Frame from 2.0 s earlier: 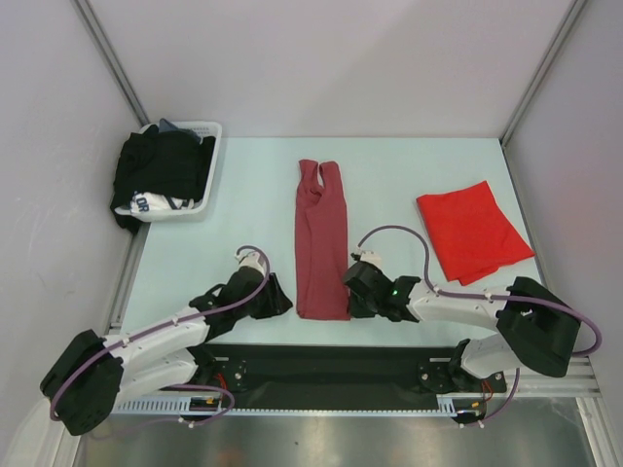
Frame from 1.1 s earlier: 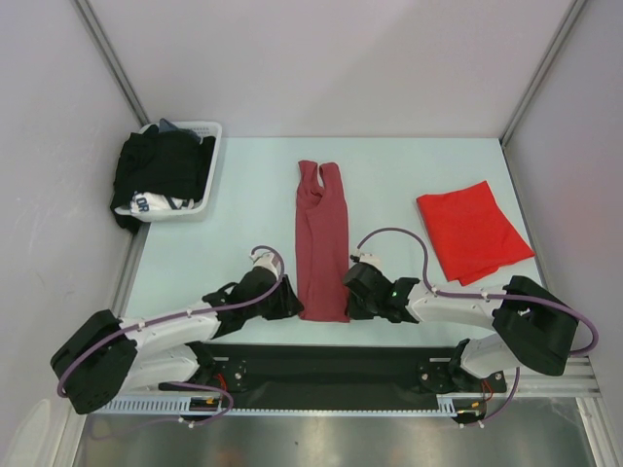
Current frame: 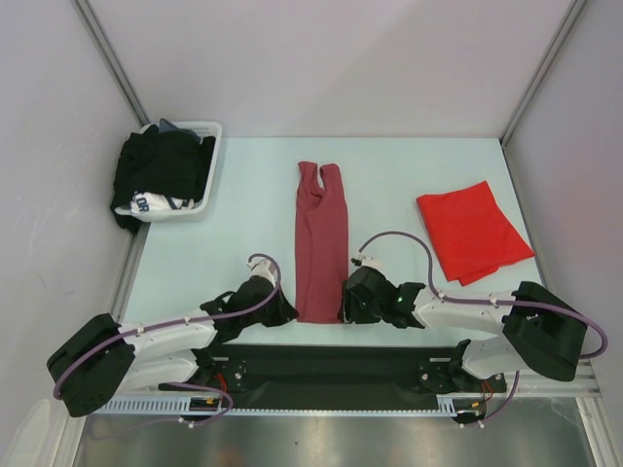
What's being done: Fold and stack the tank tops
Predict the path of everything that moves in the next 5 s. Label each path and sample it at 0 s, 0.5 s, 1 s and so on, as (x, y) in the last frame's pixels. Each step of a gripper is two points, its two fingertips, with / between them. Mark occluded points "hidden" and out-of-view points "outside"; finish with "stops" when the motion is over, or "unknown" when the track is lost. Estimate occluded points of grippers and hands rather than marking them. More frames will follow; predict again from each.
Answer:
maroon tank top: (321, 245) (321, 248) (320, 252) (319, 255) (318, 257) (318, 255) (318, 244) (318, 234) (319, 229) stops
robot's left gripper: (297, 313)/(297, 313) (295, 314)/(295, 314) (296, 318)/(296, 318) (294, 326)/(294, 326) (294, 327)/(294, 327) (295, 325)/(295, 325) (293, 281)/(293, 281) (293, 241)/(293, 241) (298, 228)/(298, 228) (298, 217)/(298, 217) (274, 224)/(297, 218)
robot's right gripper: (339, 317)/(353, 316) (344, 321)/(356, 320) (344, 326)/(344, 326) (339, 335)/(353, 333) (337, 335)/(351, 332) (338, 328)/(338, 328) (340, 282)/(340, 282) (336, 240)/(336, 240) (338, 227)/(338, 227) (338, 221)/(338, 221) (340, 230)/(360, 233)

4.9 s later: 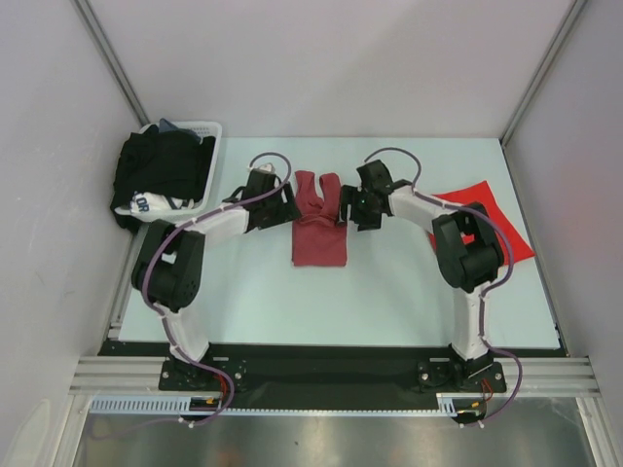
maroon tank top: (319, 225) (319, 225) (319, 226) (319, 227) (320, 242) (321, 256) (321, 256) (322, 261) (324, 271) (323, 267) (324, 260)
robot's left gripper: (278, 221)/(301, 215) (283, 243)/(303, 239) (295, 260)/(307, 257) (300, 260)/(300, 260) (300, 278)/(301, 278) (282, 298)/(300, 296) (288, 298)/(302, 296) (300, 309)/(300, 309) (298, 314)/(298, 314) (300, 296)/(300, 296) (298, 263)/(298, 263)
robot's right gripper: (336, 225)/(357, 229) (335, 247)/(351, 248) (338, 261)/(346, 261) (342, 262)/(342, 262) (343, 291)/(348, 290) (345, 303)/(359, 301) (338, 306)/(350, 303) (346, 308)/(346, 308) (354, 310)/(354, 310) (351, 288)/(351, 288) (351, 256)/(351, 256)

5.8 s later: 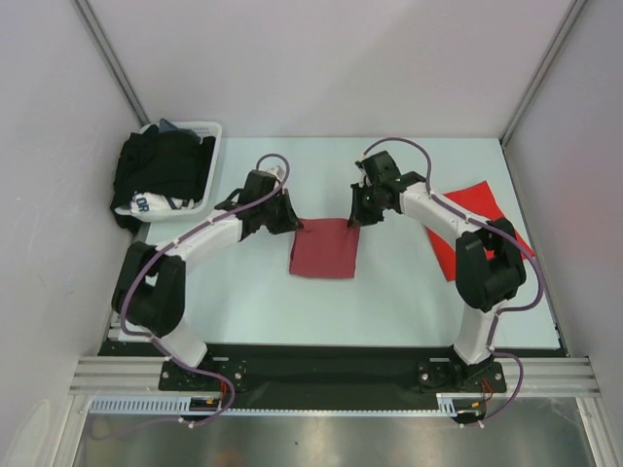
maroon tank top: (324, 248) (324, 242) (324, 242) (323, 241) (322, 241) (322, 241) (322, 241) (322, 241) (322, 241) (329, 238) (351, 228)
robot's left gripper: (302, 226)/(302, 226) (305, 214)/(305, 214) (290, 218)/(313, 211) (279, 232)/(306, 226) (294, 232)/(314, 227) (296, 232)/(313, 228) (297, 235)/(311, 231) (306, 236)/(306, 236) (298, 235)/(314, 230) (307, 232)/(308, 232) (335, 220)/(335, 220)
robot's right gripper: (350, 226)/(350, 226) (350, 217)/(351, 217) (342, 219)/(362, 221) (343, 233)/(366, 236) (337, 238)/(350, 241) (341, 235)/(360, 238) (342, 240)/(356, 243) (346, 240)/(346, 240) (341, 236)/(355, 241) (345, 238)/(345, 238) (361, 219)/(361, 219)

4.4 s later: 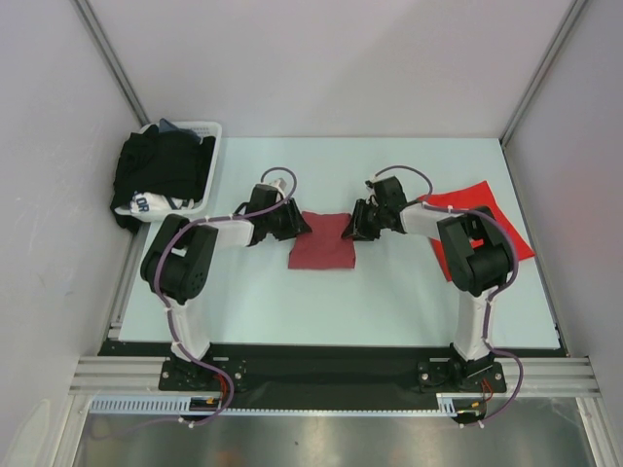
maroon tank top: (322, 241) (345, 231) (382, 218) (435, 208) (456, 215) (458, 219) (457, 222) stops
robot's left gripper: (302, 233)/(311, 230) (320, 227)/(320, 227) (386, 204)/(386, 204) (443, 194)/(443, 194) (463, 203)/(463, 203) (461, 193)/(464, 193) (441, 188)/(465, 188) (422, 157)/(450, 160) (341, 191)/(369, 194) (298, 233)/(327, 234) (252, 253)/(282, 254)
robot's right gripper: (343, 237)/(347, 238) (352, 230)/(352, 230) (397, 210)/(397, 210) (450, 204)/(450, 204) (465, 223)/(465, 223) (470, 229)/(470, 229) (474, 232)/(480, 243) (496, 239)/(502, 252) (464, 224)/(464, 224) (459, 235)/(463, 242) (404, 228)/(424, 232)

